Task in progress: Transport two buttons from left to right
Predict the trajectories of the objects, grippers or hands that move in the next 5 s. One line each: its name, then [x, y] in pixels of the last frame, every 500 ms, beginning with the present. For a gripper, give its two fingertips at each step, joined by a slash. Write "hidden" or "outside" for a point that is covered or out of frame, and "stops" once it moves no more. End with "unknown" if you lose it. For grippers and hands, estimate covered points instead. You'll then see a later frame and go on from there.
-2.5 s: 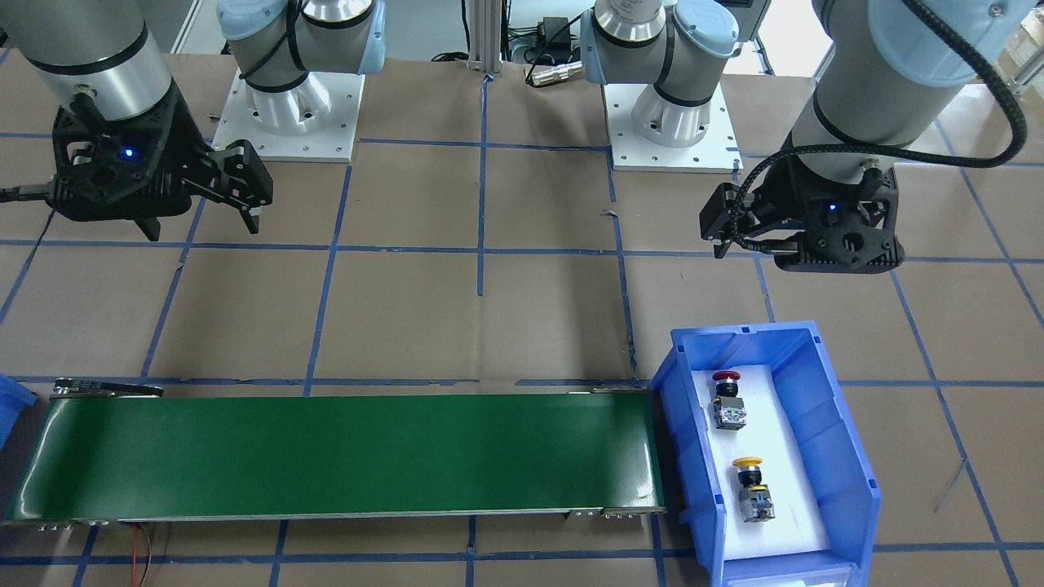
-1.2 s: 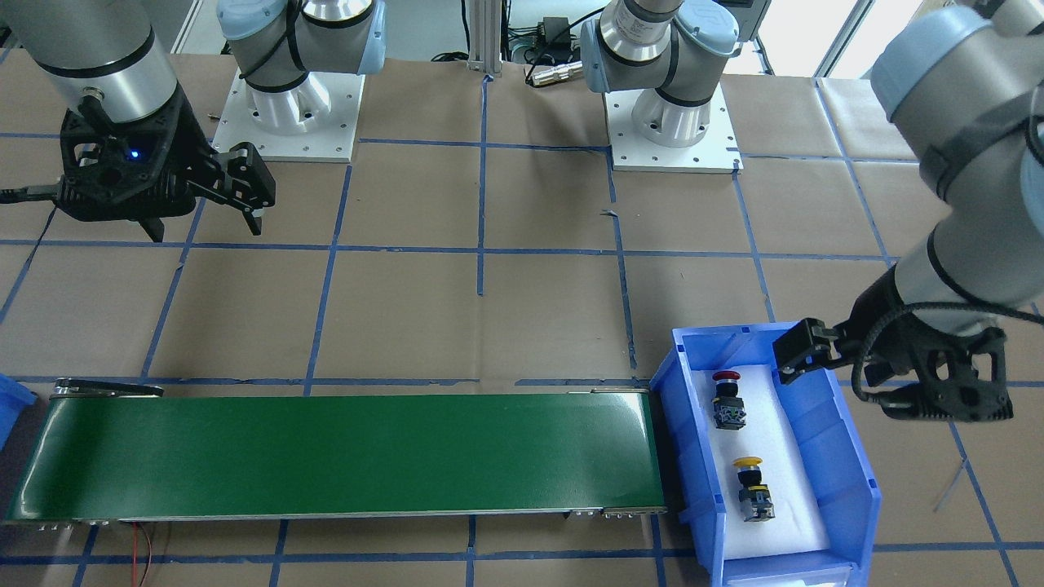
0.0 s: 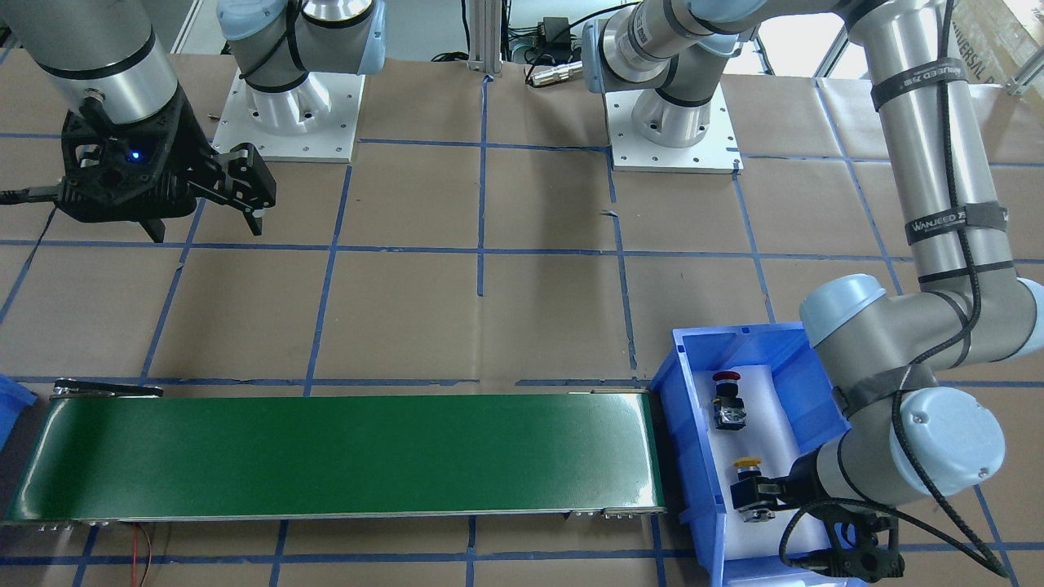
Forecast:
yellow-capped push button: [752, 489] [753, 488] [753, 488] [771, 470] [733, 453] [660, 452] [588, 452] [571, 460] [563, 461] [554, 461] [545, 461]
robot's left gripper: [807, 505]/[741, 504] [790, 508]/[727, 507] [772, 505]/[739, 505] [785, 491]/[761, 491] [808, 414]/[780, 415] [696, 414]/[668, 417] [607, 465]/[582, 468] [607, 461]/[569, 466] [706, 439]/[629, 446] [835, 442]/[759, 441] [819, 415]/[750, 412]

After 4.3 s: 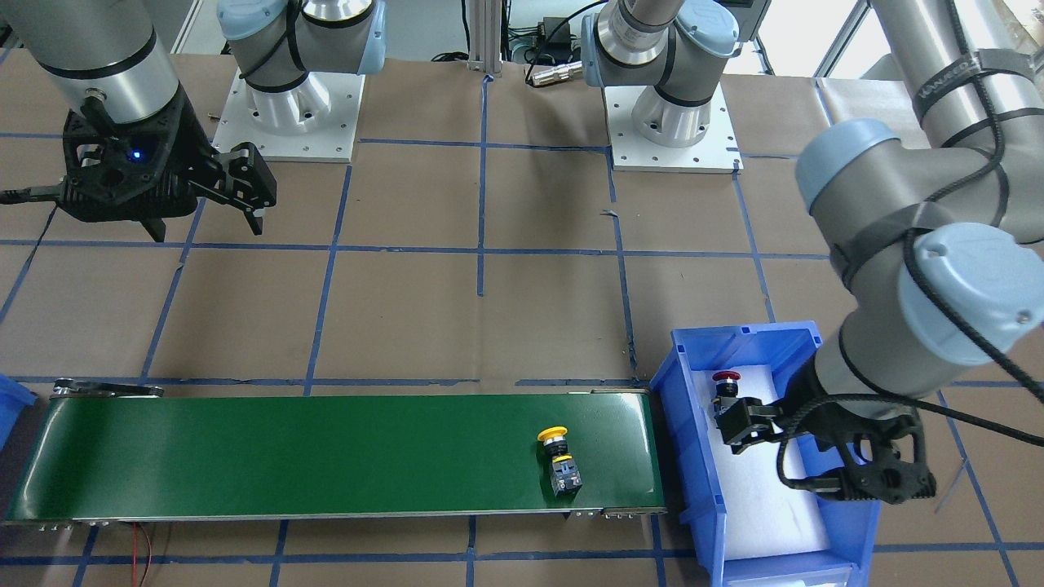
yellow-capped push button: [558, 461] [549, 461] [540, 461] [531, 461] [521, 461] [511, 461] [501, 461] [491, 461] [483, 461] [478, 461] hidden
red-capped push button: [728, 400] [728, 400] [728, 400] [728, 400] [728, 400] [729, 400] [735, 400] [741, 401] [761, 372] [758, 361] [716, 388]
robot's left gripper: [802, 442]/[724, 446] [832, 424]/[760, 421] [801, 410]/[738, 408] [779, 409]/[730, 409] [761, 406]/[715, 408] [755, 408]/[710, 409] [745, 410]/[711, 411] [751, 414]/[725, 415] [771, 396]/[743, 397] [797, 341]/[765, 342] [733, 345]/[698, 347]
robot's right gripper: [257, 231]/[168, 237] [260, 231]/[171, 237] [270, 230]/[185, 233] [272, 231]/[187, 234] [281, 233]/[196, 237] [291, 243]/[208, 247] [332, 288]/[251, 295] [367, 334]/[289, 338] [410, 379]/[335, 380] [464, 430]/[389, 436] [476, 460]/[402, 467]

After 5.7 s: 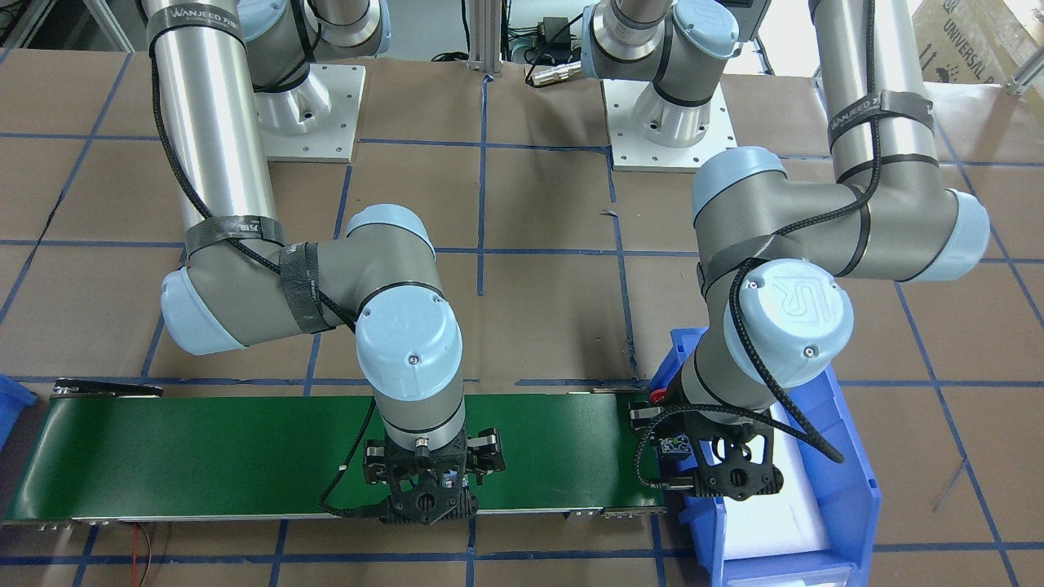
yellow-capped push button: hidden hidden hidden hidden [176, 432] [46, 397] hidden hidden hidden hidden hidden
red-capped push button: [659, 424] [635, 431] [611, 437] [595, 446] [550, 438] [536, 437] [527, 437] [518, 437] [508, 437] [499, 437] [489, 438]
robot's left gripper: [685, 435]/[654, 437] [668, 446]/[637, 447] [635, 451]/[605, 452] [645, 456]/[595, 457] [697, 436]/[622, 438] [746, 363]/[665, 368] [777, 283]/[697, 291] [775, 273]/[697, 280] [779, 268]/[698, 271] [776, 251]/[694, 252] [769, 227]/[689, 228]
robot's right gripper: [477, 477]/[405, 484] [475, 484]/[411, 490] [452, 489]/[426, 493] [380, 488]/[352, 493] [229, 472]/[198, 480] [67, 435]/[34, 445] outside outside outside outside outside

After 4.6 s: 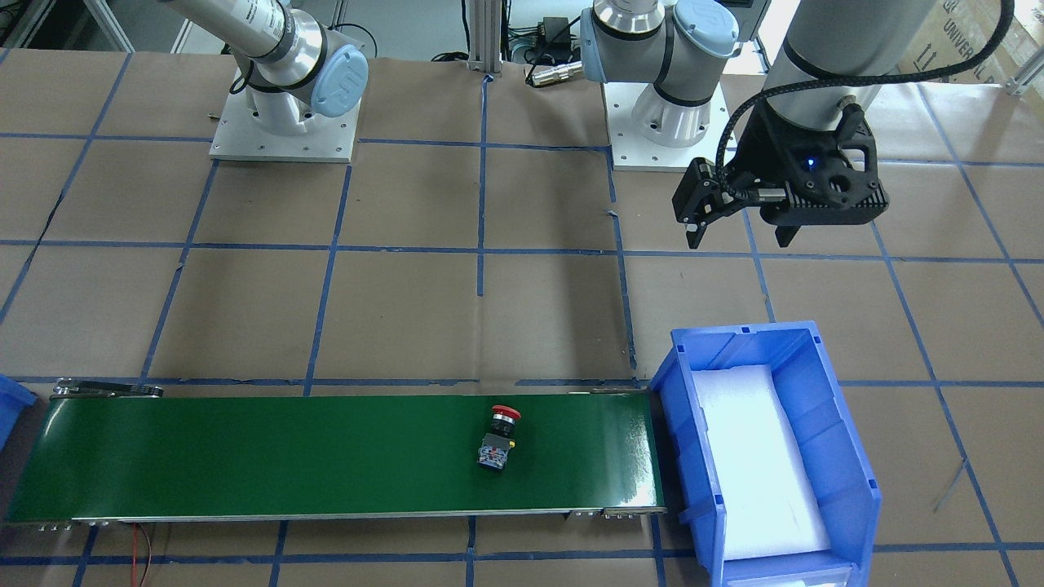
red-capped push button: [498, 437] [487, 438] [477, 438] [466, 439] [456, 440] [445, 440] [435, 440] [424, 440] [413, 440] [403, 440] [393, 440]
robot's left gripper: [774, 244]/[693, 245] [771, 227]/[690, 227] [774, 207]/[692, 210] [772, 204]/[691, 207] [772, 202]/[691, 205] [770, 197]/[688, 199] [771, 198]/[690, 200] stops
robot's right gripper: outside outside outside outside outside outside outside outside outside [156, 426]/[99, 433] [269, 414]/[217, 408]

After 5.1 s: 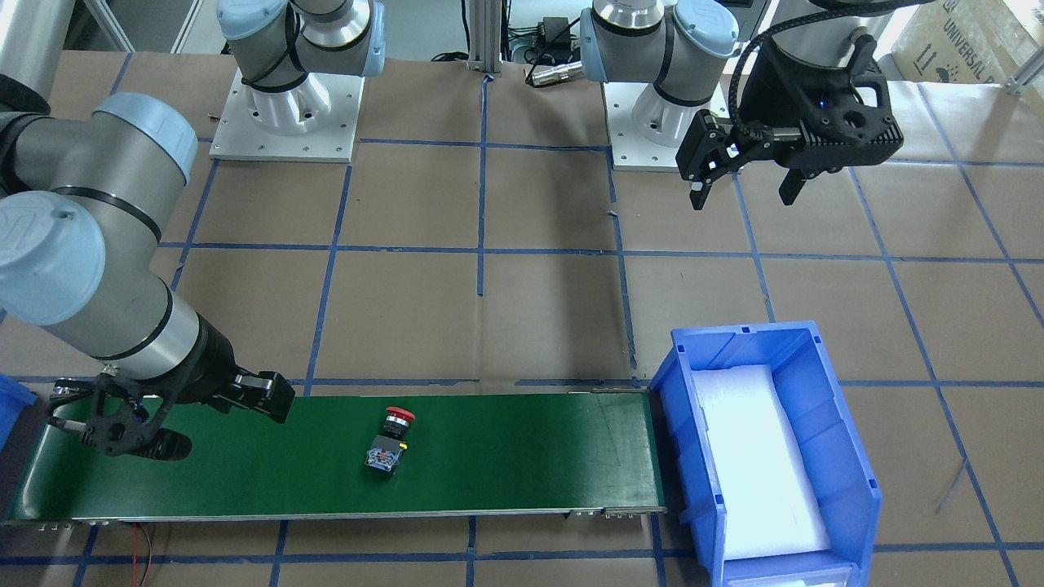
red-capped push button: [390, 440] [378, 442] [368, 442] [358, 442] [348, 442] [338, 442] [329, 442] hidden hidden hidden hidden
robot's right gripper: [281, 415]/[231, 407] [310, 430]/[258, 419] [333, 456]/[278, 443] [343, 471]/[289, 457] [355, 475]/[299, 462] [356, 469]/[302, 458] [339, 460]/[305, 455] [225, 465]/[191, 464] [24, 439]/outside outside outside

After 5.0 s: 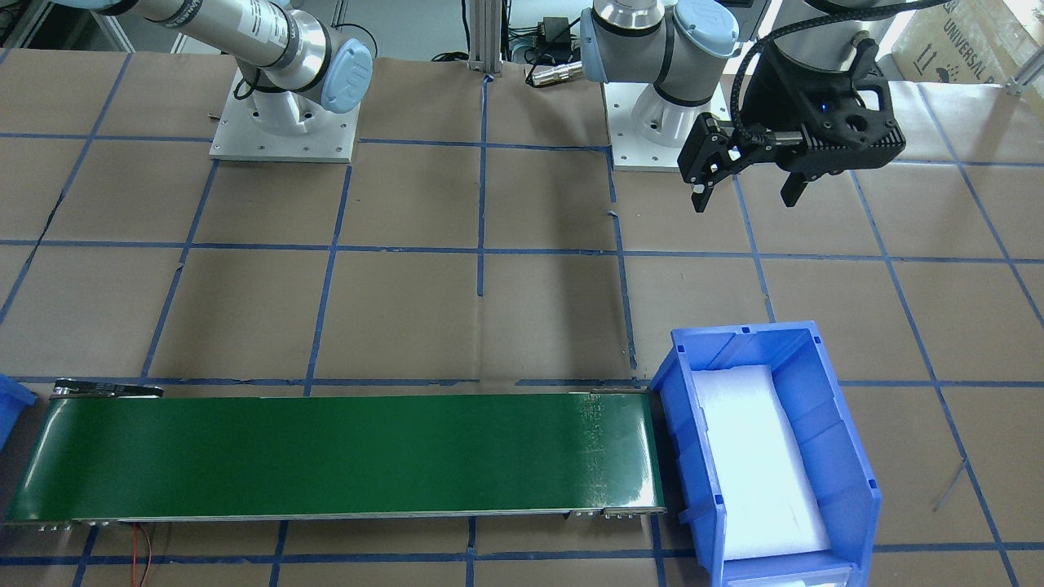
robot's right gripper: outside outside outside outside outside outside outside outside [1, 439]/outside [220, 321]/[127, 331] [285, 220]/[194, 224]

